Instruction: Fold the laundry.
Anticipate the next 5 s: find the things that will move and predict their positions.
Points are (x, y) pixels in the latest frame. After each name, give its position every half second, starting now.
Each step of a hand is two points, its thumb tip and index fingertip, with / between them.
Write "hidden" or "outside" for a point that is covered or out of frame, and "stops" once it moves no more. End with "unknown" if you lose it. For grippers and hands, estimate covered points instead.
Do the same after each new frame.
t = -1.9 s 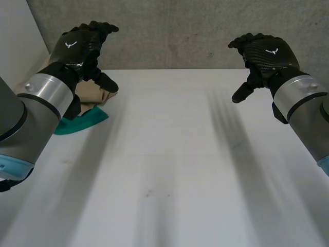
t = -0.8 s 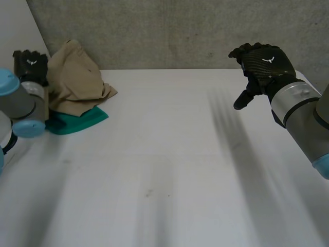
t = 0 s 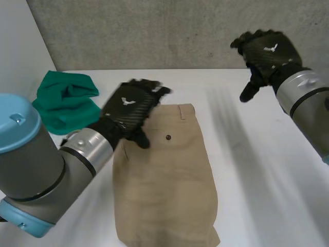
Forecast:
khaki shorts: (165, 175) (165, 175) (166, 175) (172, 165) (179, 155) (182, 149) (182, 150) (181, 150) (181, 132) (182, 69) (185, 86)
left black-gloved robot hand: (147, 146)/(169, 91) (117, 178)/(116, 128) (134, 195)/(131, 154) (139, 173)/(143, 135) (143, 151)/(154, 115) (142, 140)/(156, 105) (132, 146)/(141, 111) (121, 151)/(126, 117) (118, 100)/(121, 85) (85, 15)/(94, 6) (75, 10)/(89, 3)
right black-gloved robot hand: (242, 100)/(232, 46) (211, 136)/(182, 100) (188, 128)/(167, 96) (211, 131)/(188, 95) (234, 133)/(208, 94) (239, 136)/(215, 97) (219, 140)/(200, 105) (199, 143)/(185, 114) (207, 112)/(196, 97) (253, 28)/(244, 5) (265, 18)/(262, 1)

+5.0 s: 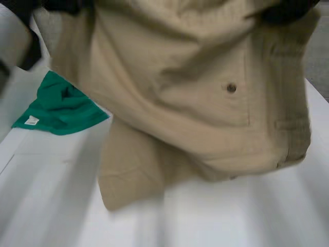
khaki shorts: (185, 86) (185, 105) (185, 123) (185, 157) (178, 172) stops
left black-gloved robot hand: (75, 10)/(89, 3) (89, 71)/(102, 58) (103, 132)/(115, 113) (108, 210)/(126, 184) (132, 152)/(154, 107) (146, 146)/(161, 122) (142, 145)/(157, 122) (144, 146)/(159, 120) (145, 149)/(160, 124) (147, 150)/(163, 125) (142, 151)/(156, 128)
right black-gloved robot hand: (265, 18)/(262, 1) (257, 78)/(248, 60) (249, 137)/(234, 118) (261, 206)/(232, 181) (262, 219)/(231, 191) (264, 221)/(234, 192) (266, 222)/(236, 192) (266, 224)/(236, 194) stops

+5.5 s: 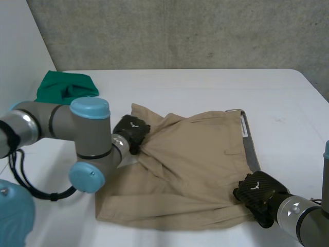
khaki shorts: (179, 172) (179, 173) (179, 174) (179, 174) (178, 173) (182, 170) (191, 160) (199, 155) (205, 155) (211, 156) (201, 154)
left black-gloved robot hand: (135, 152)/(147, 133) (126, 154)/(139, 129) (118, 156)/(131, 126) (110, 163)/(123, 137) (100, 186)/(116, 152) (110, 222)/(131, 189) (122, 168)/(137, 142) (129, 138)/(140, 112) (127, 144)/(138, 110) (125, 150)/(137, 107) (125, 143)/(135, 93)
right black-gloved robot hand: (266, 226)/(236, 196) (266, 227)/(236, 197) (266, 228)/(236, 198) (266, 228)/(235, 198) (265, 226)/(236, 195) (266, 214)/(239, 184) (264, 170)/(242, 143) (264, 142)/(245, 117) (267, 137)/(248, 113) (270, 133)/(251, 108) (215, 167)/(183, 141)

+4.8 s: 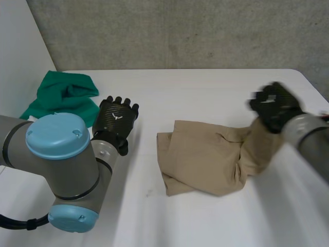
khaki shorts: (215, 156) (194, 156) (195, 160) (195, 162) (193, 162) (191, 162) (193, 157) (194, 157) (197, 154) (251, 113) (287, 108)
left black-gloved robot hand: (124, 153)/(136, 105) (146, 142)/(158, 91) (171, 163)/(185, 115) (162, 179)/(175, 132) (161, 158)/(179, 106) (160, 138)/(182, 80) (160, 131)/(183, 72) (159, 132)/(180, 73) (158, 135)/(179, 78) (153, 133)/(172, 78) (151, 135)/(168, 83)
right black-gloved robot hand: (271, 130)/(252, 106) (201, 171)/(171, 138) (221, 159)/(206, 118) (221, 173)/(207, 136) (223, 176)/(211, 143) (224, 180)/(215, 149) (225, 161)/(219, 140) (228, 169)/(217, 142) (227, 155)/(218, 135) (278, 110)/(275, 95) (319, 116)/(316, 86)

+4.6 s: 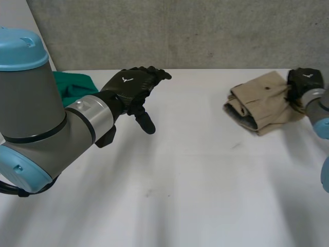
khaki shorts: (265, 103) (293, 110) stops
green towel: (62, 105) (62, 105) (62, 105) (62, 105) (62, 106) (79, 107) (122, 121) (169, 154) (185, 161) (186, 117) (191, 126)
left black-gloved robot hand: (152, 132)/(170, 77) (151, 136)/(168, 84) (136, 117)/(150, 62) (99, 105)/(110, 56) (58, 108)/(65, 80) (82, 111)/(88, 93) (116, 114)/(129, 88) (125, 127)/(144, 92) (131, 134)/(149, 107) (114, 101)/(130, 76) (112, 123)/(129, 93)
right black-gloved robot hand: (291, 100)/(288, 85) (325, 120)/(323, 86) outside outside (237, 168)/(217, 123) (249, 178)/(230, 132) (250, 175)/(233, 128) (229, 195)/(209, 146) (216, 197)/(200, 159) (232, 124)/(223, 94) (242, 106)/(230, 85)

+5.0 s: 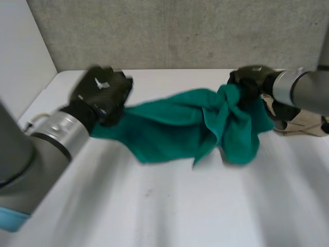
green towel: (191, 126) (192, 135) (190, 142) (166, 101) (147, 84) (145, 103) stops
left black-gloved robot hand: (112, 123)/(129, 93) (117, 134)/(132, 103) (119, 145)/(134, 113) (100, 79)/(106, 54) (91, 72)/(96, 44) (97, 120)/(108, 73) (123, 135)/(133, 95) (126, 145)/(135, 112) (125, 151)/(134, 121) (123, 144)/(130, 119) (121, 142)/(128, 119)
right black-gloved robot hand: (242, 106)/(230, 85) (234, 136)/(226, 103) (210, 155)/(206, 125) (221, 83)/(212, 58) (226, 73)/(208, 50) (216, 137)/(204, 98) (216, 169)/(203, 127) (221, 181)/(207, 139) (222, 183)/(208, 141) stops

